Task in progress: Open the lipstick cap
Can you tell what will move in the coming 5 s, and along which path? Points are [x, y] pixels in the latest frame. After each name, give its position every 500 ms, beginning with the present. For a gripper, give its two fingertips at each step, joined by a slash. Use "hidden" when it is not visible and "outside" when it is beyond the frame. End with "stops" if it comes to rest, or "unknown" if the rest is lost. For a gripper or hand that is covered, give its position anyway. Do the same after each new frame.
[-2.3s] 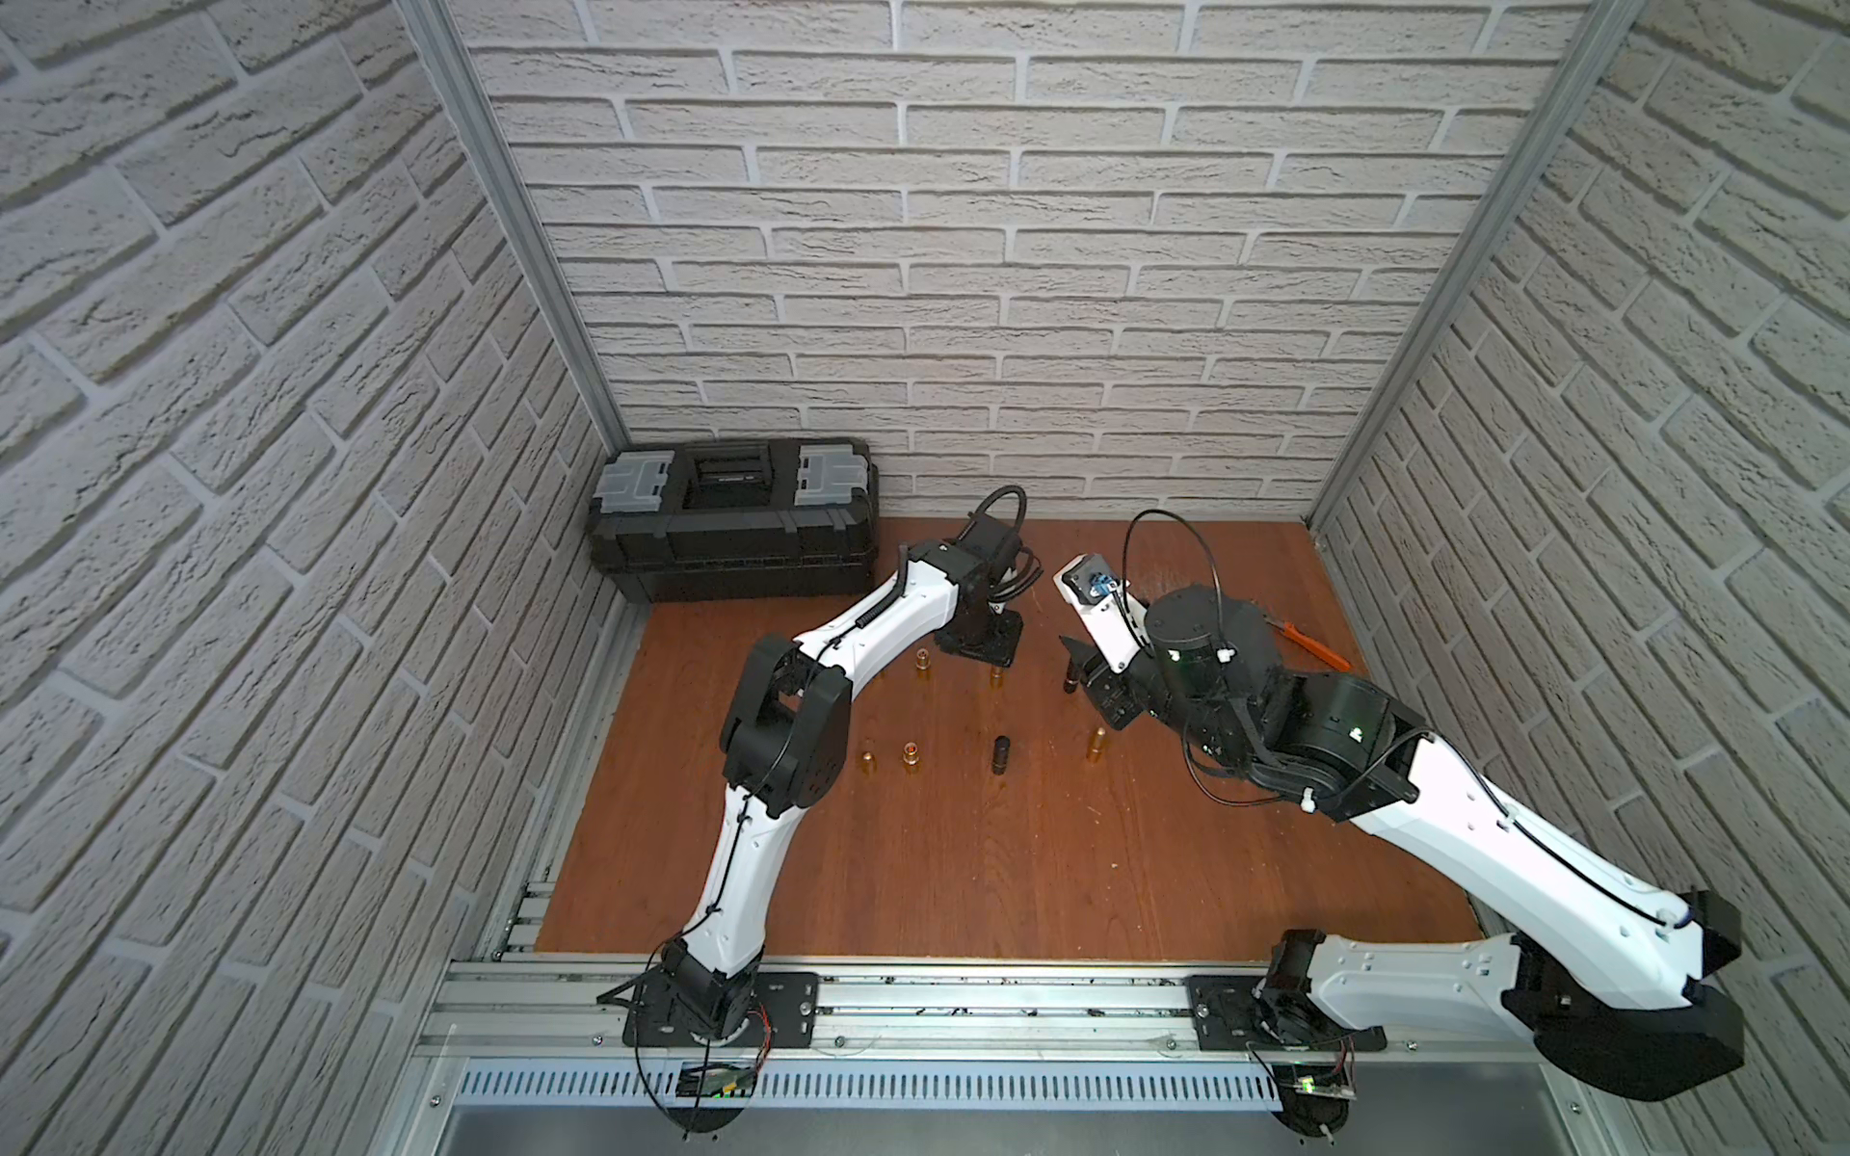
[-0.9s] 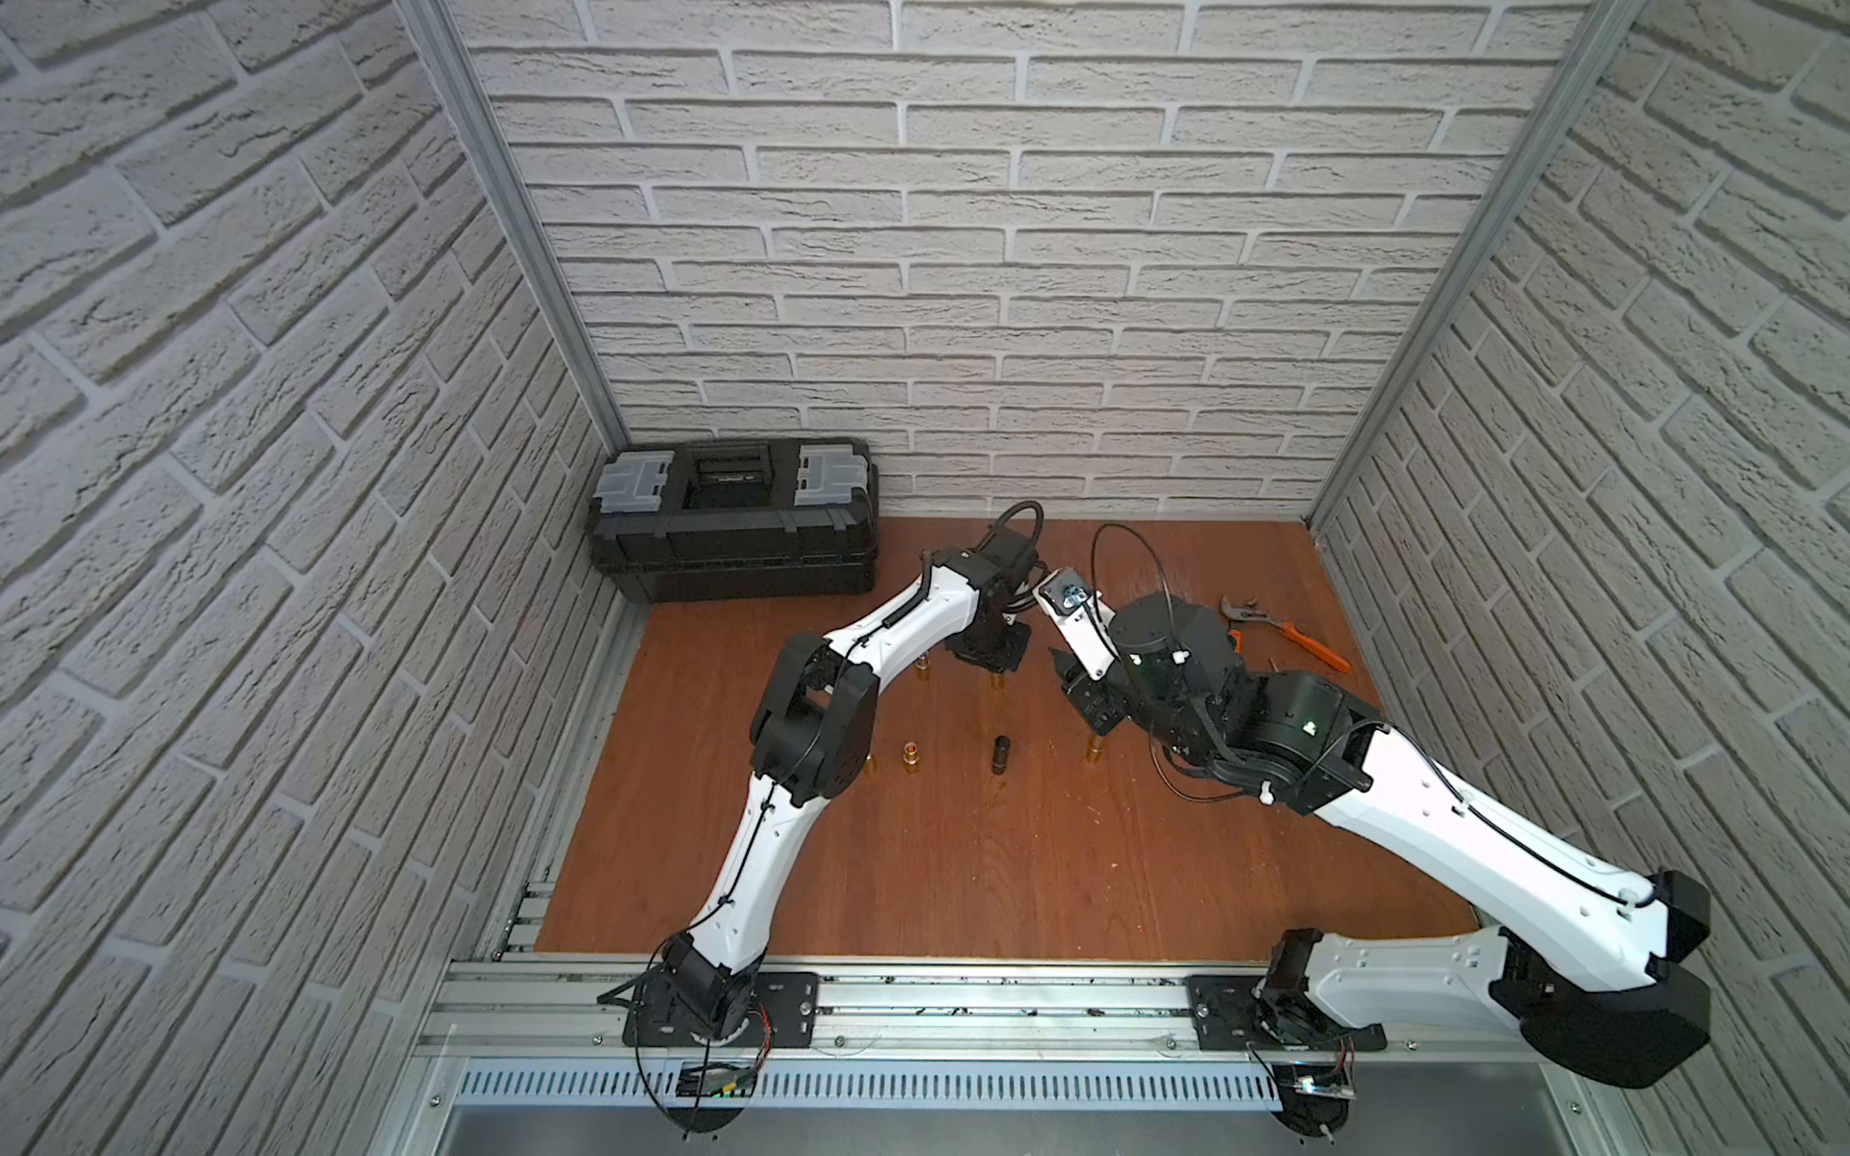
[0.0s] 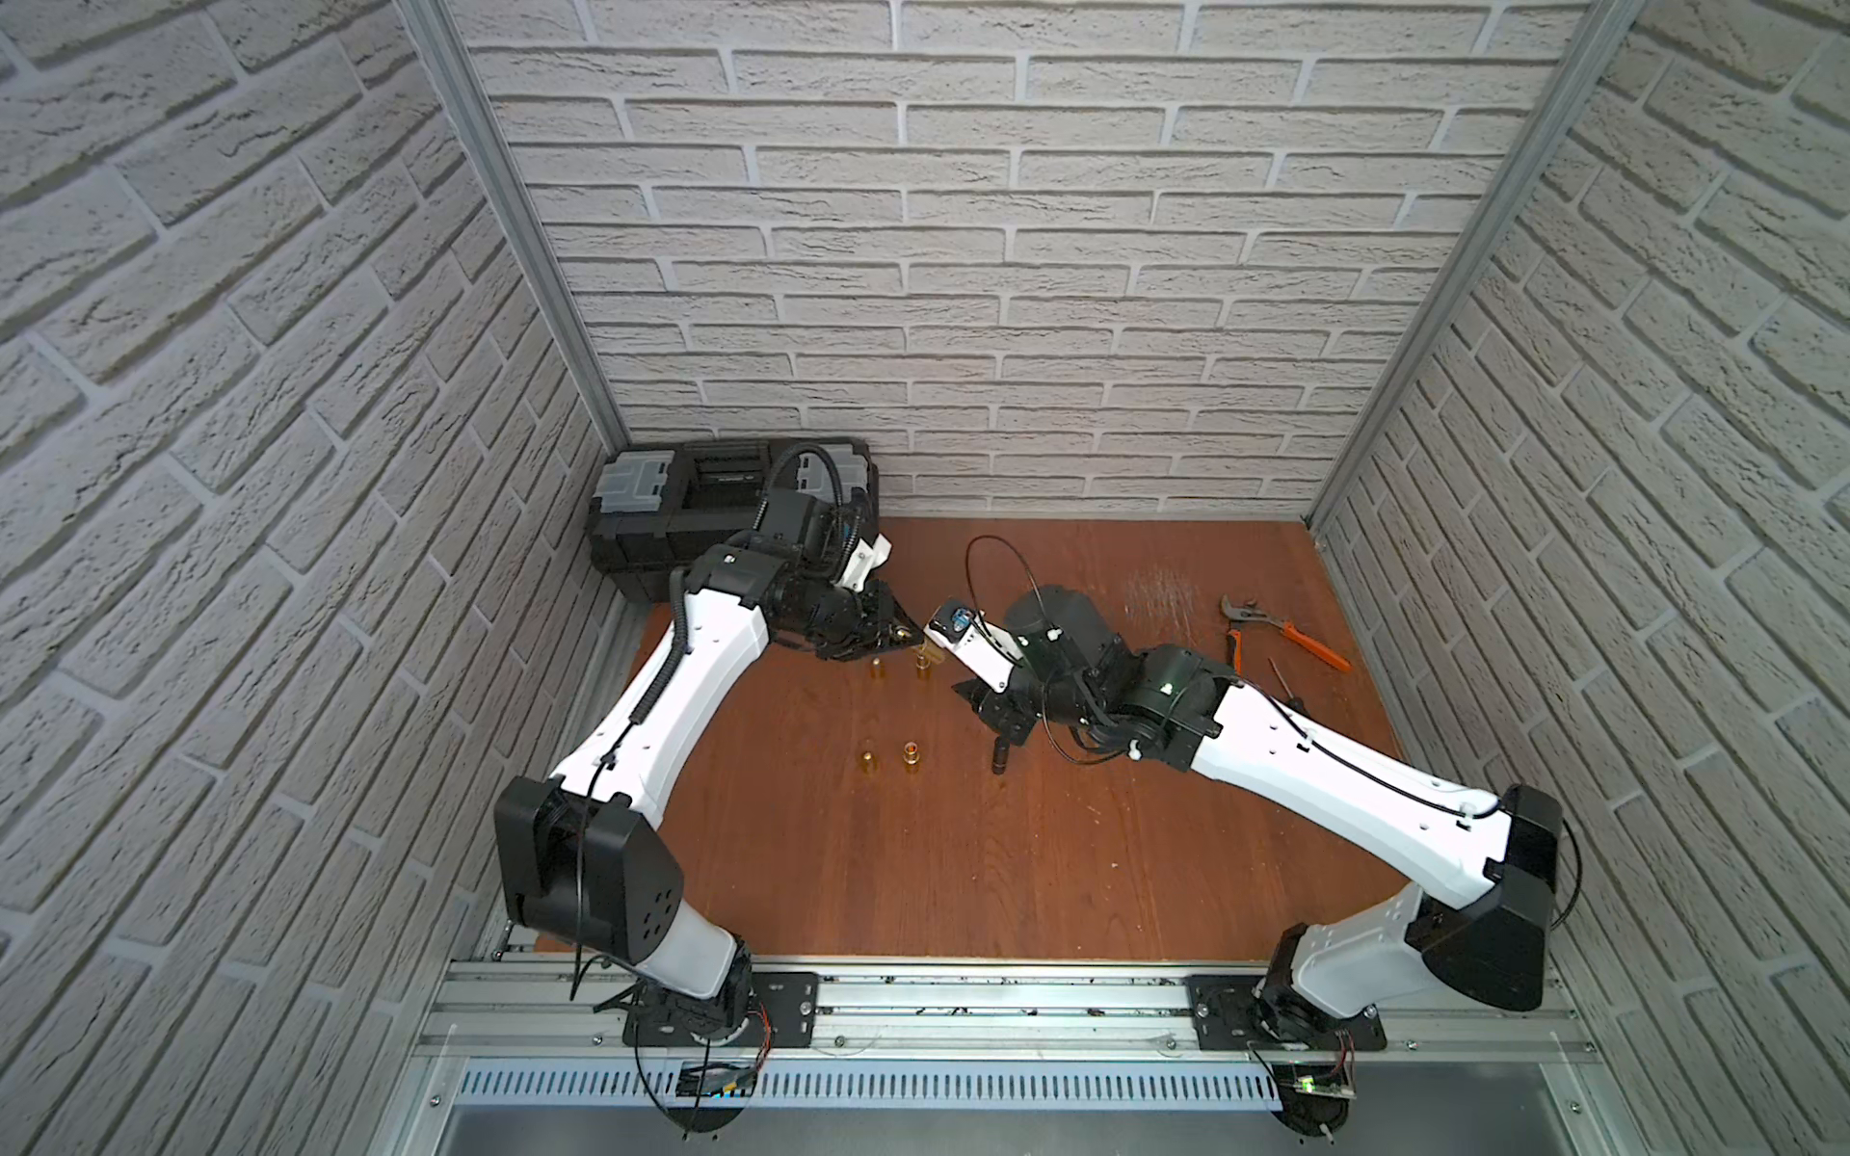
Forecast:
gold lipstick cap: [916, 639] [886, 650] [875, 653] [868, 647] [863, 641] [861, 639] hidden hidden hidden hidden hidden
gold lipstick base: [931, 650] [908, 660] [895, 663] [890, 658] [888, 650] [887, 647] hidden hidden hidden hidden hidden
robot's left gripper: [911, 642]/[921, 639] [897, 662]/[905, 658] [893, 664]/[901, 659] [883, 653]/[890, 647] [880, 644]/[887, 638] [883, 640]/[889, 634] [858, 622]/[863, 615] [883, 645]/[892, 641] [961, 641]/[972, 644] [977, 654]/[987, 658] [969, 674]/[979, 678]
robot's right gripper: [958, 688]/[975, 660] [913, 679]/[926, 652] [913, 677]/[918, 666] [907, 666]/[913, 655] [906, 658]/[911, 647] [912, 655]/[918, 644] [963, 662]/[970, 652] [990, 656]/[997, 646] [1051, 640]/[1059, 630] [1058, 652]/[1066, 642] [1052, 655]/[1060, 645]

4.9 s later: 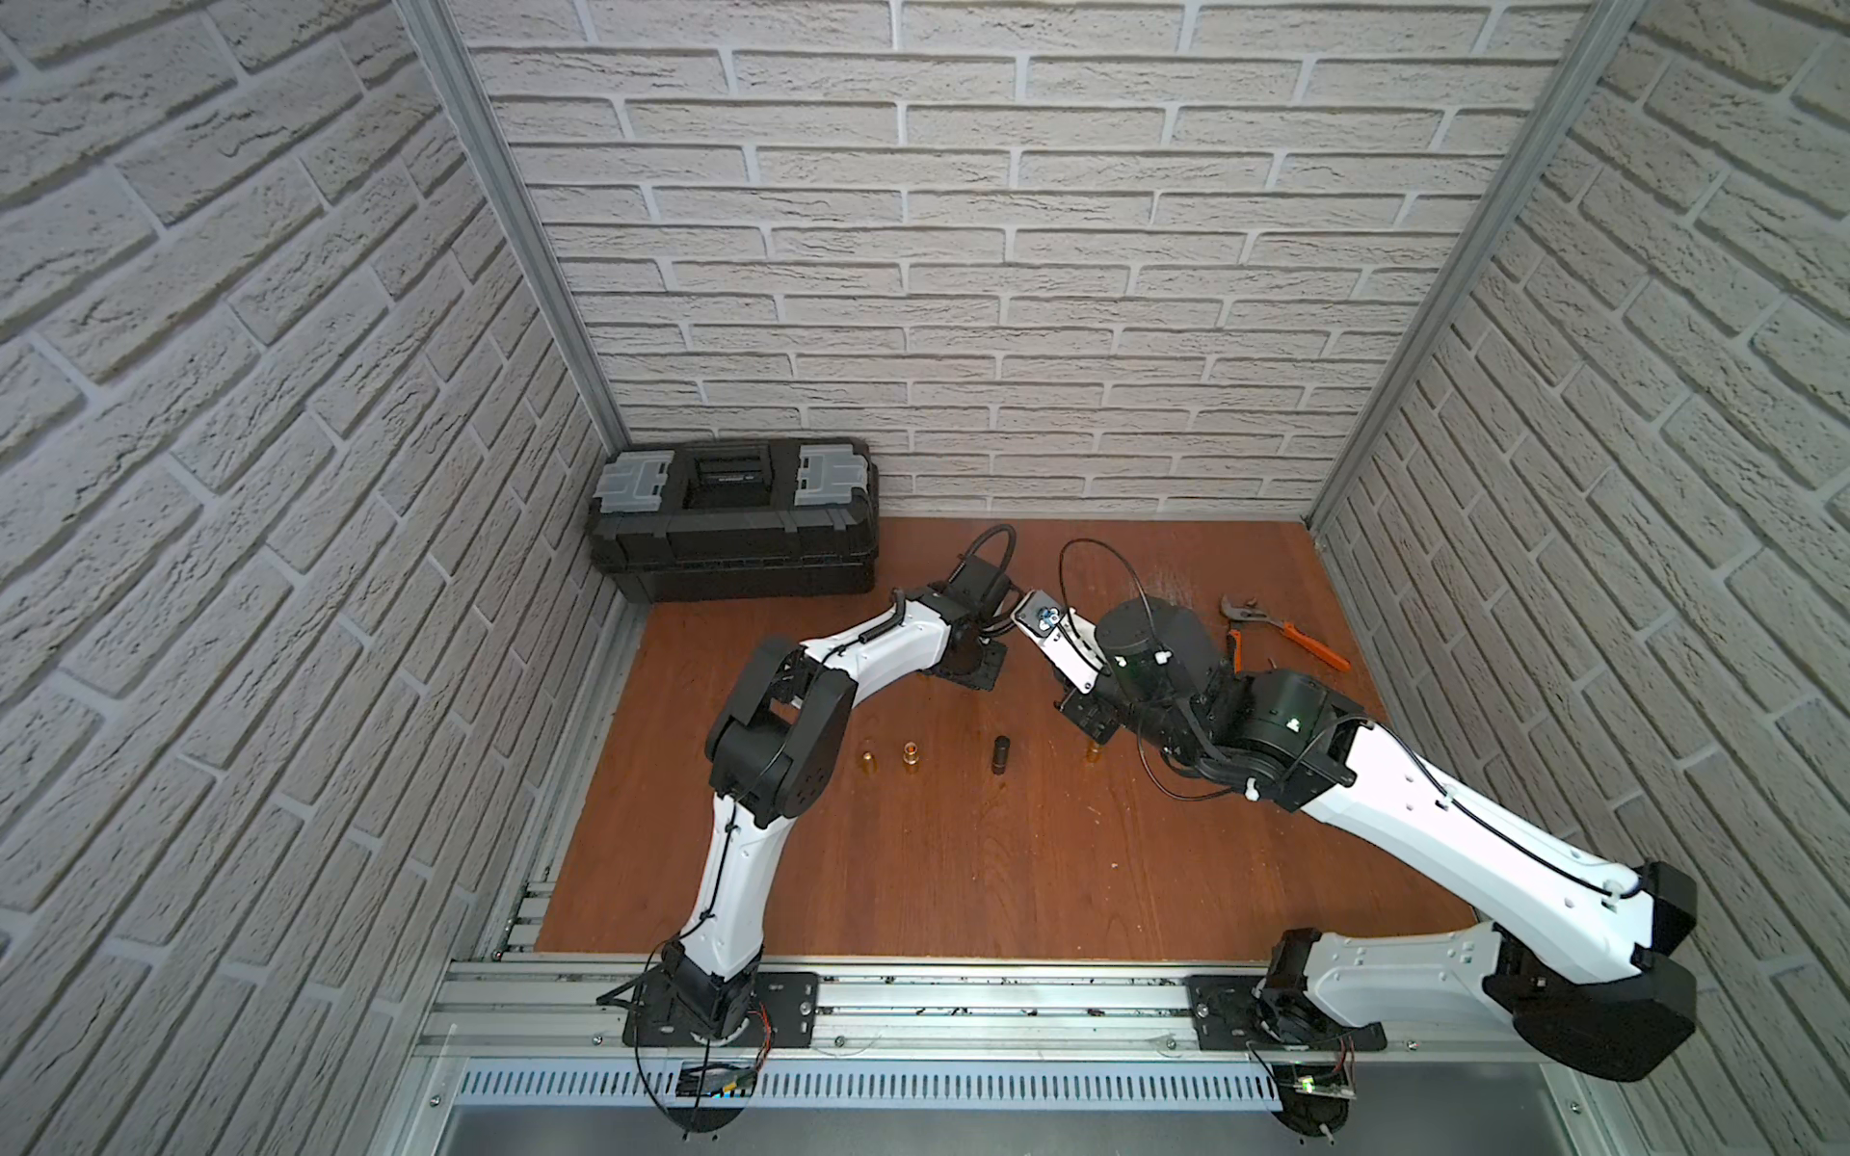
robot's left gripper: [971, 670]/[981, 674] [968, 671]/[978, 675] [962, 668]/[987, 676] [939, 613]/[971, 614] [906, 635]/[934, 621] [920, 666]/[943, 653] [939, 665]/[951, 658] [945, 659]/[951, 655] [927, 612]/[934, 608] [976, 623]/[985, 624] [994, 645]/[1003, 648]
robot's right gripper: [1054, 654]/[1062, 644] [1049, 657]/[1057, 647] [1049, 657]/[1056, 647] [1034, 665]/[1042, 655] [976, 687]/[982, 677] [955, 675]/[962, 665] [954, 677]/[961, 667] [955, 675]/[962, 664] [961, 667]/[979, 643] [1039, 636]/[1064, 609] [1061, 645]/[1087, 619]

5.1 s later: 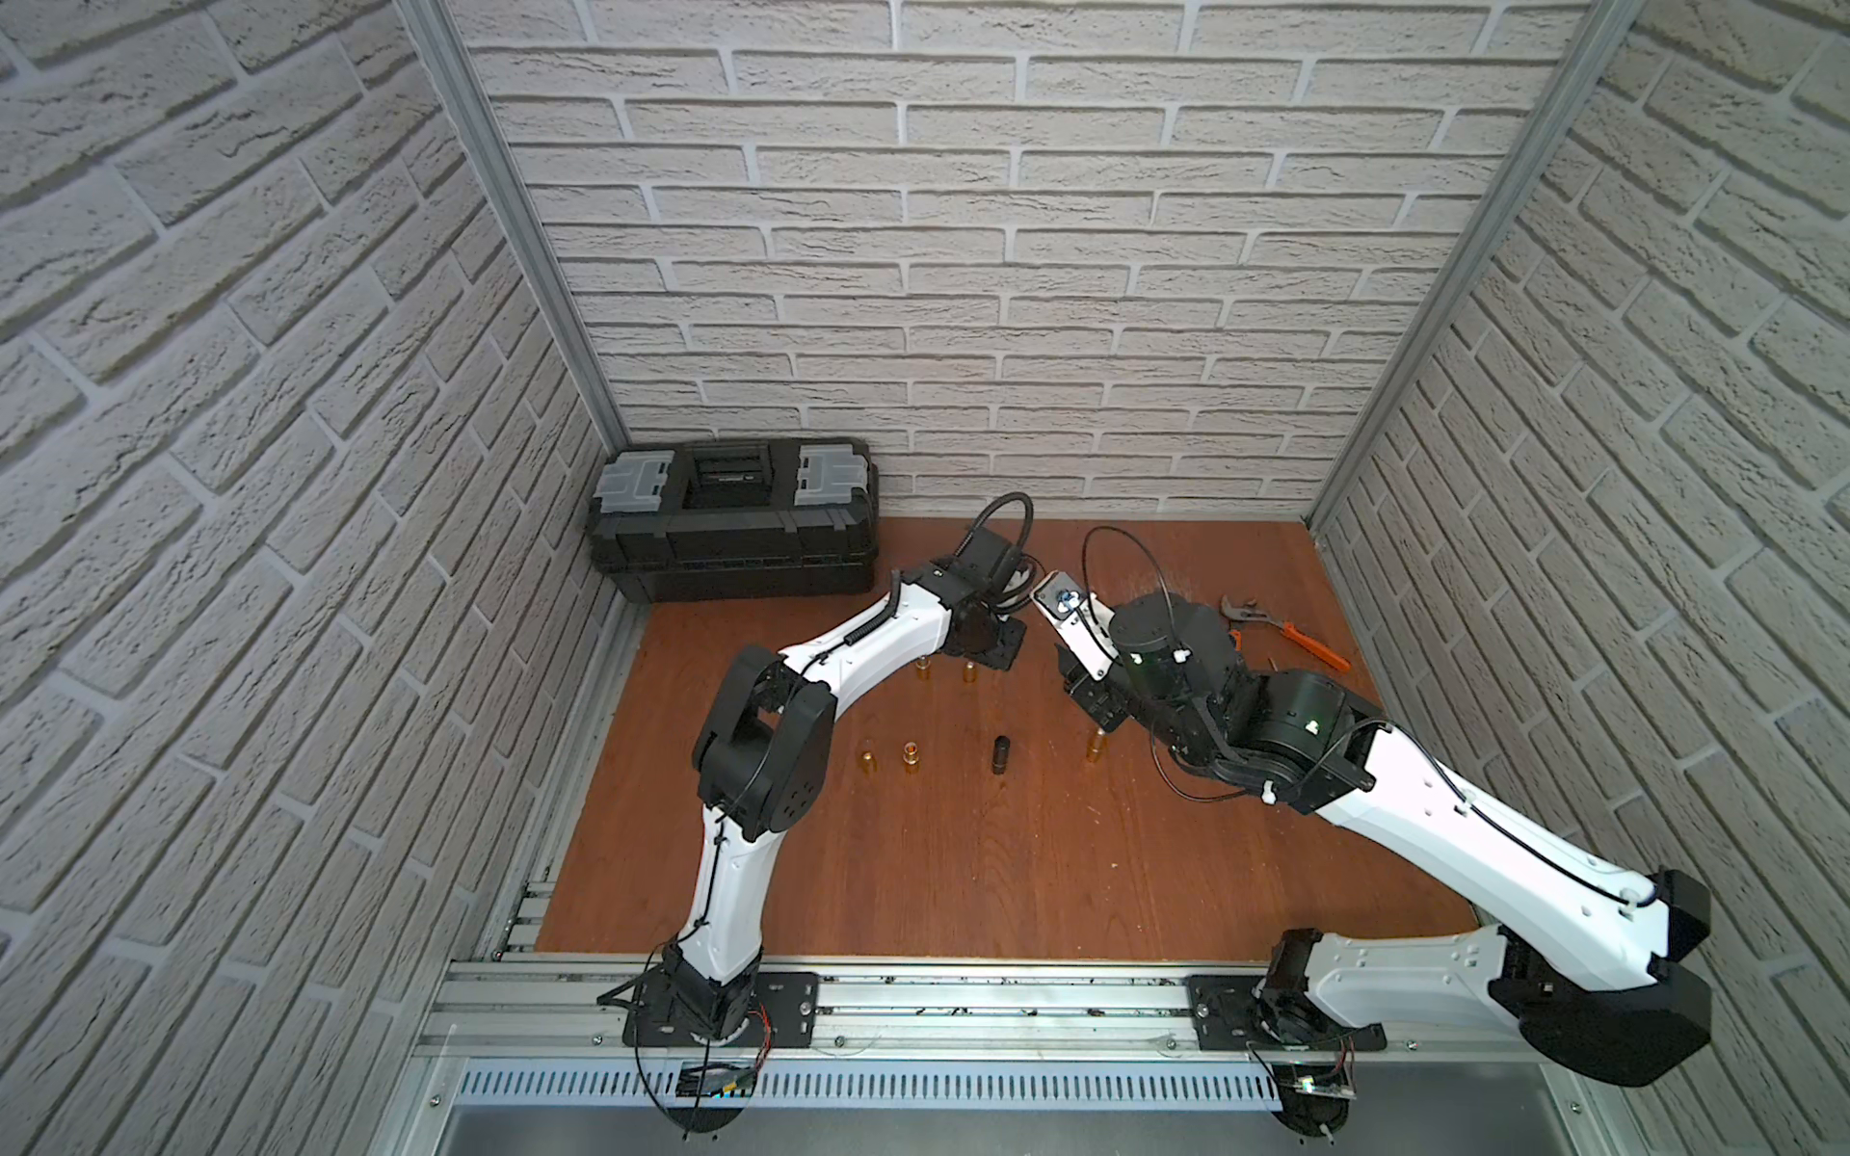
black lipstick cap: [1000, 749] [1000, 749] [1000, 749] [1000, 749] [1000, 749] [1000, 749] hidden hidden [983, 728] [934, 678] [907, 682]
black and gold lipstick base: [1000, 760] [1000, 760] [1000, 760] [1000, 760] [1000, 760] [1000, 760] [1000, 760] [1000, 760] [986, 737] [946, 687] [924, 690]
robot's left gripper: [999, 649]/[1008, 653] [1003, 667]/[1012, 671] [998, 663]/[1017, 672] [989, 649]/[1016, 662] [979, 710]/[1008, 727] [990, 736]/[1018, 755] [990, 741]/[1014, 757] [1000, 742]/[1011, 750] [979, 713]/[991, 719] [927, 666]/[938, 664] [901, 676]/[909, 672]
robot's right gripper: [1061, 645]/[1087, 618] [1062, 645]/[1089, 619] [1060, 647]/[1085, 620] [1058, 649]/[1084, 622] [1043, 640]/[1069, 613] [1039, 644]/[1065, 617] [1038, 648]/[1063, 621] [1037, 651]/[1061, 625] [1039, 653]/[1063, 626] [991, 684]/[1012, 652] [932, 688]/[947, 656]

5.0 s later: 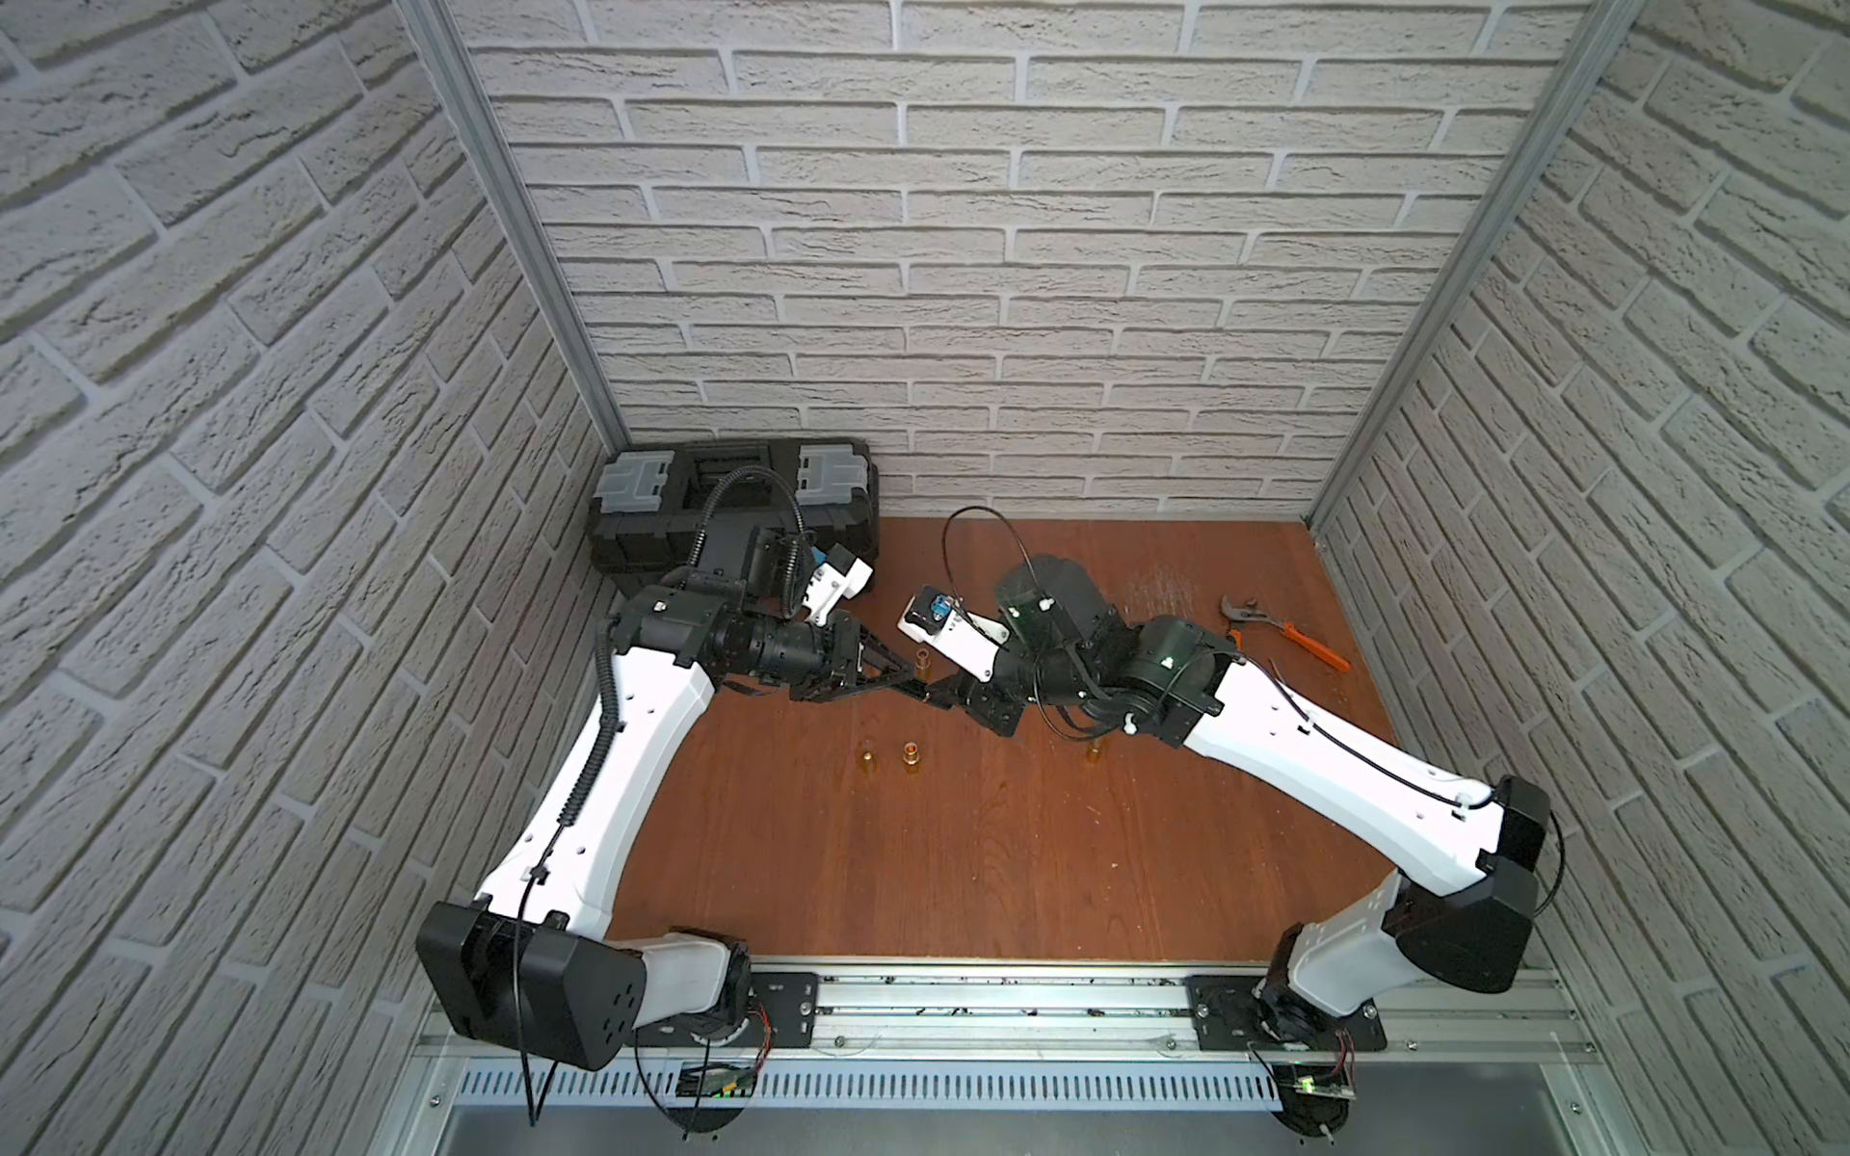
black lipstick cap: [905, 682] [895, 677] [881, 669] [858, 658] [860, 657] [884, 671] [955, 715] [968, 733] [963, 751] stops
robot's left gripper: [900, 676]/[909, 672] [894, 673]/[902, 668] [885, 666]/[893, 661] [850, 652]/[857, 645] [841, 643]/[847, 636] [879, 667]/[889, 662] [952, 705]/[965, 708] [968, 722]/[980, 726] [961, 746]/[973, 750] [954, 744]/[980, 754] [936, 668]/[975, 670]
robot's right gripper: [931, 689]/[946, 656] [921, 705]/[931, 680] [922, 699]/[927, 684] [959, 699]/[965, 685] [966, 688]/[973, 675] [983, 677]/[991, 664] [1035, 662]/[1044, 648] [1041, 669]/[1050, 655] [1033, 673]/[1042, 660] stops

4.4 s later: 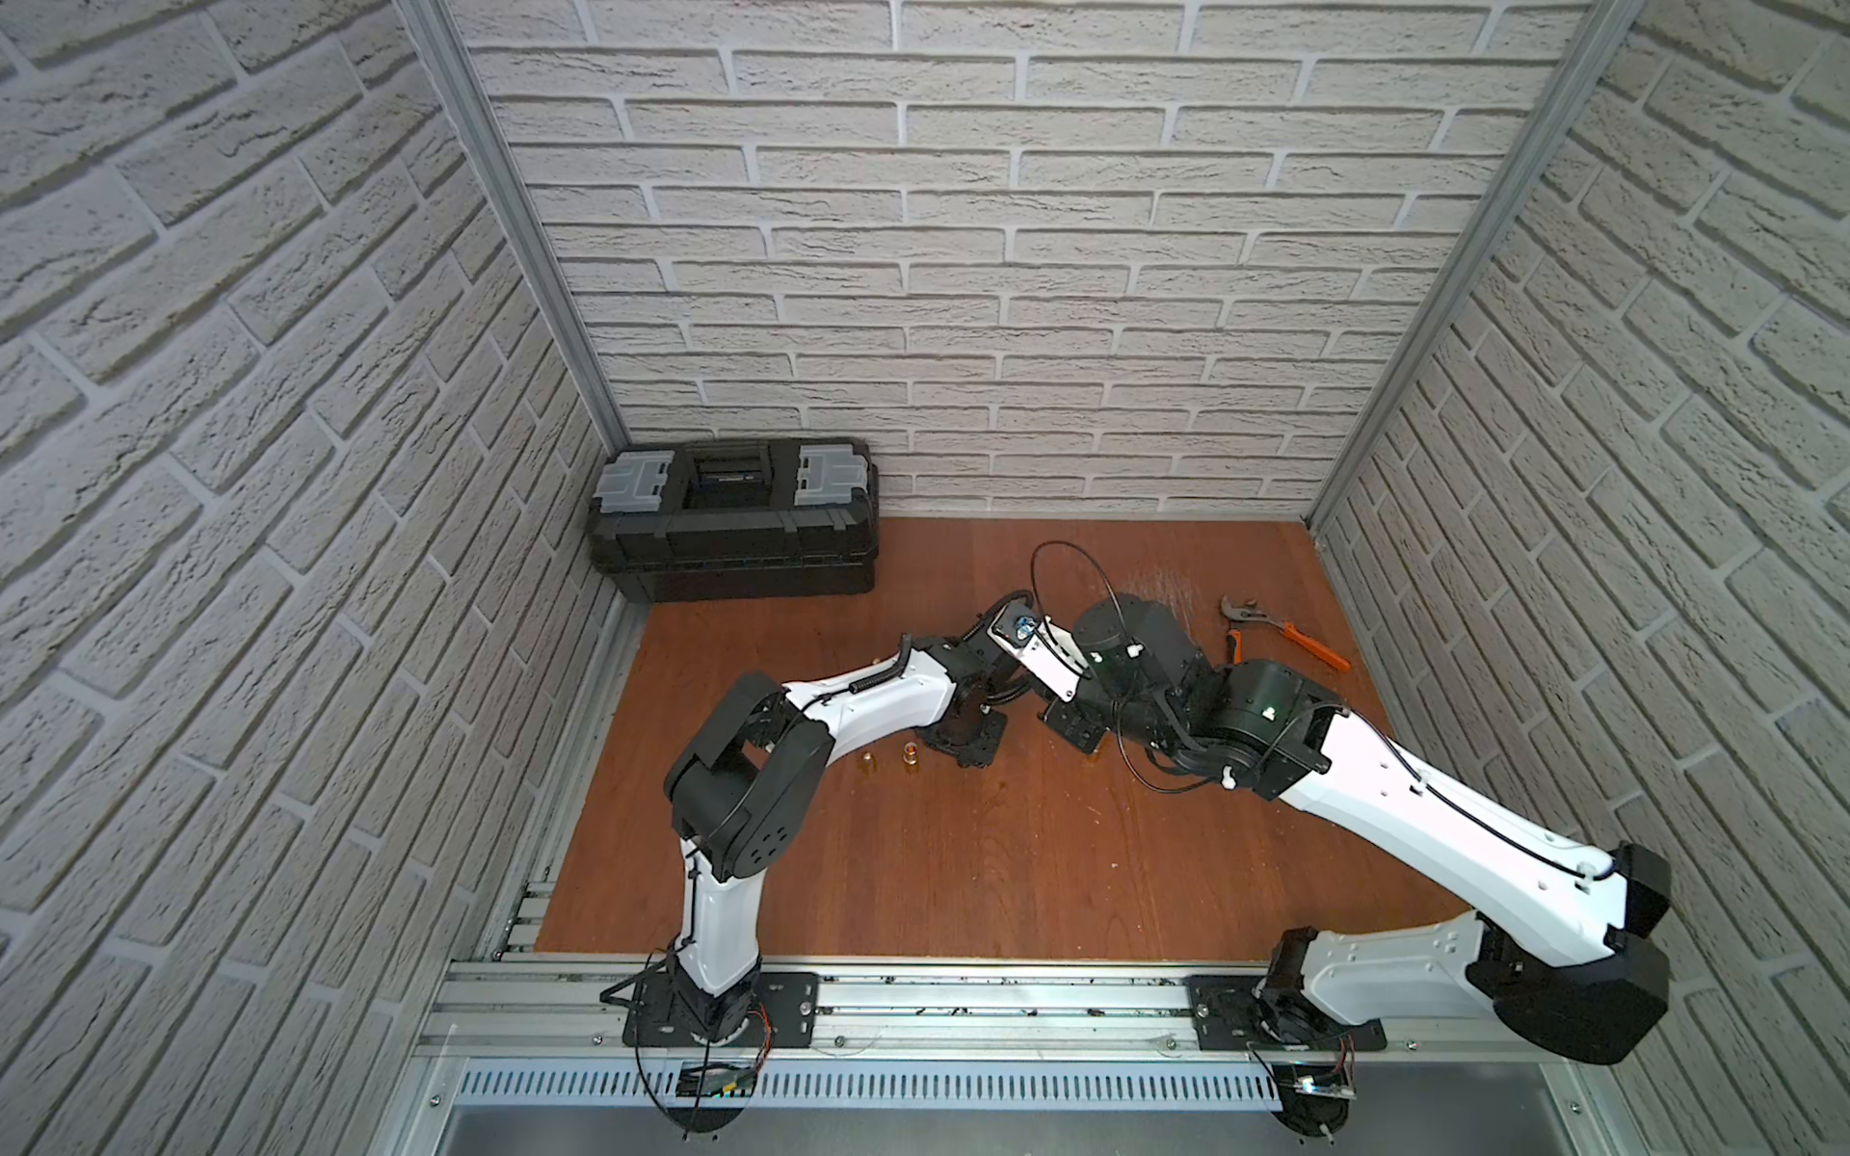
robot's left gripper: [955, 745]/[980, 755] [944, 677]/[982, 682] [882, 651]/[911, 631] [894, 654]/[918, 633] [920, 676]/[939, 664] [914, 665]/[931, 655] [919, 659]/[927, 655] [908, 657]/[916, 654] [935, 656]/[945, 655] [1005, 709]/[1014, 714] [1006, 728]/[1015, 733]
robot's right gripper: [1031, 674]/[1040, 660] [1030, 678]/[1038, 665] [979, 688]/[988, 676] [941, 676]/[949, 664] [937, 680]/[945, 668] [934, 680]/[942, 667] [933, 681]/[941, 669] [930, 681]/[945, 657] [997, 645]/[1019, 618] [1071, 636]/[1099, 610] [1072, 641]/[1101, 614]

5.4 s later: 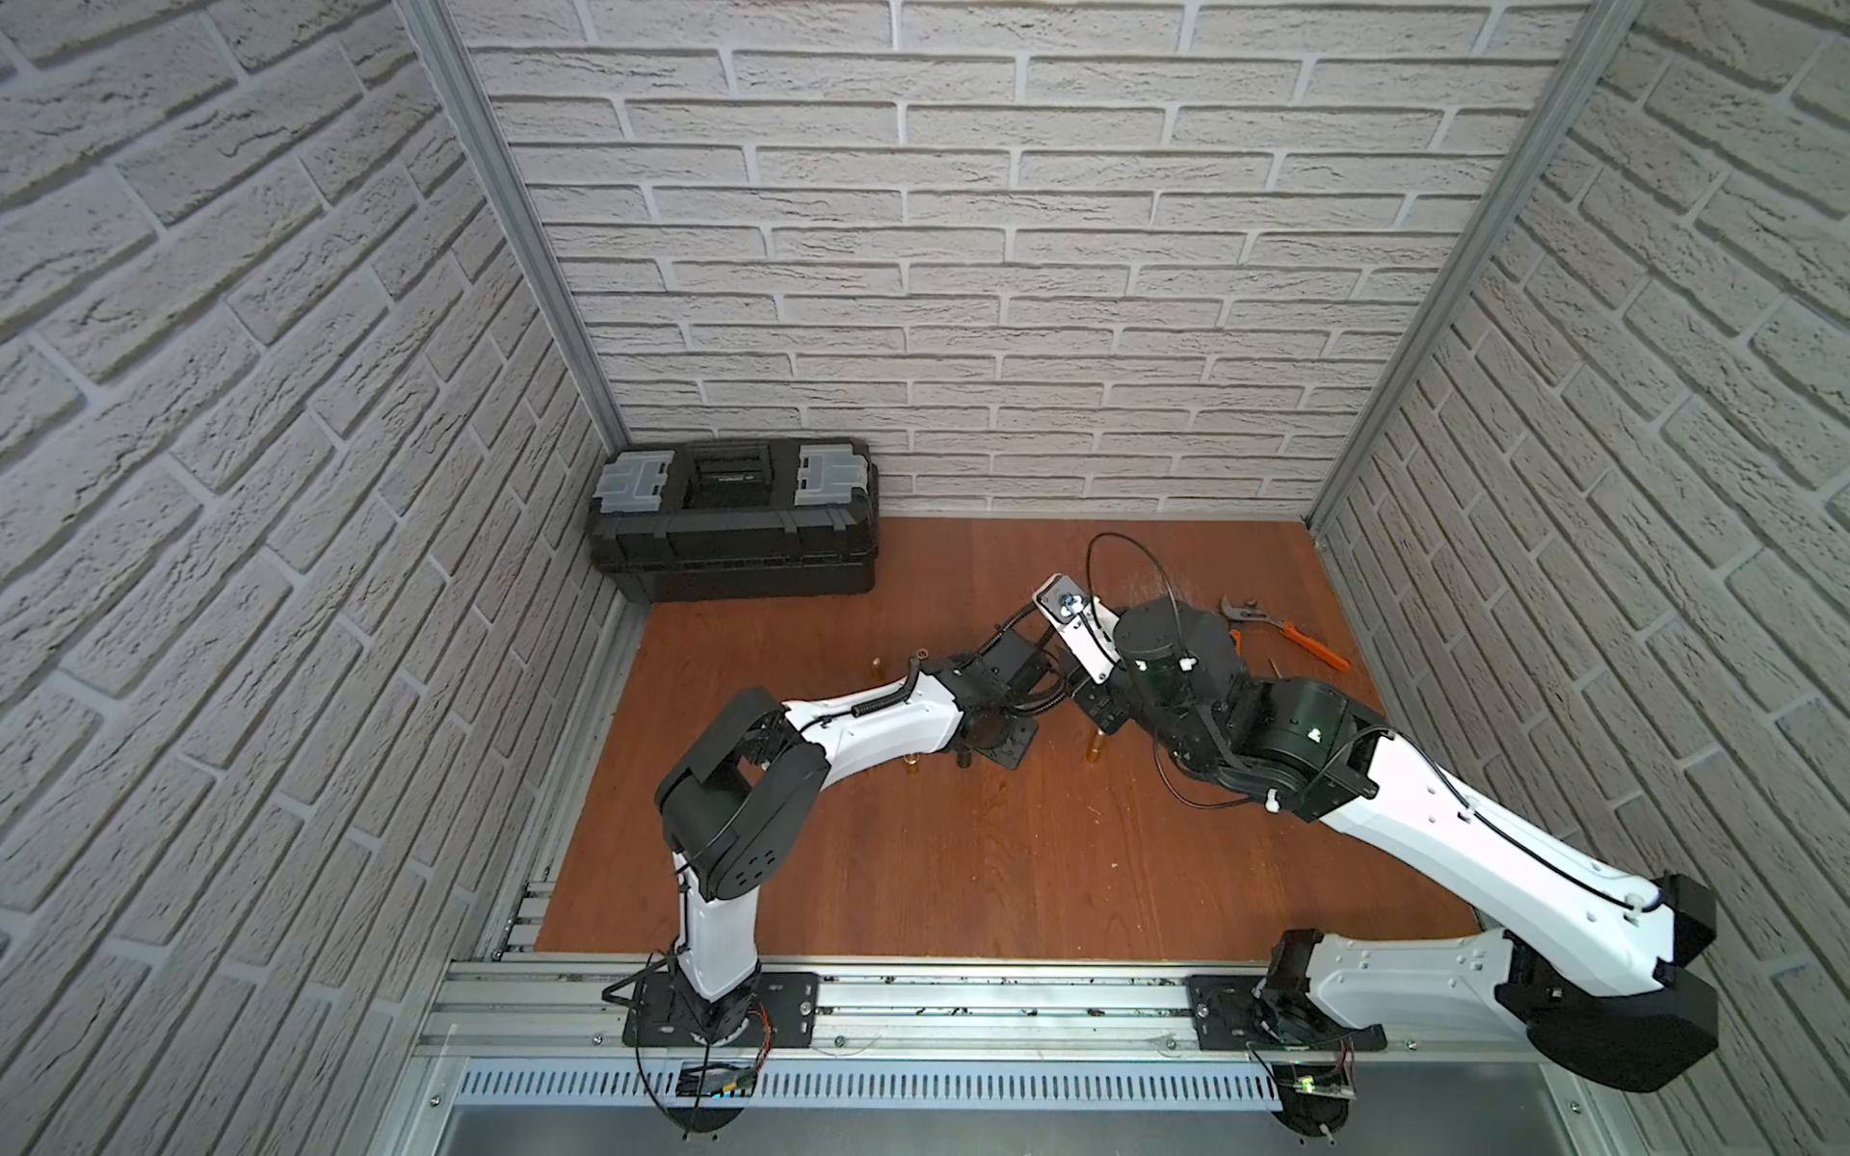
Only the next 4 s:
black lipstick: hidden hidden hidden [1069, 679] [1069, 679] [1069, 679] [1069, 679] [1069, 679] [1032, 618]
robot's left gripper: [1000, 735]/[1011, 741] [987, 734]/[1016, 751] [1023, 640]/[1056, 658] [1059, 639]/[1088, 659] [1066, 649]/[1094, 668] [1067, 656]/[1093, 674] [1073, 661]/[1090, 673] [1074, 663]/[1084, 670] [1025, 605]/[1036, 607]
robot's right gripper: [1061, 645]/[1089, 618] [1057, 648]/[1084, 620] [1088, 623]/[1120, 597] [1143, 617]/[1180, 591] [1138, 623]/[1175, 597] [1134, 624]/[1170, 598] [1128, 628]/[1163, 602] [1124, 632]/[1159, 606] [1089, 642]/[1121, 614]

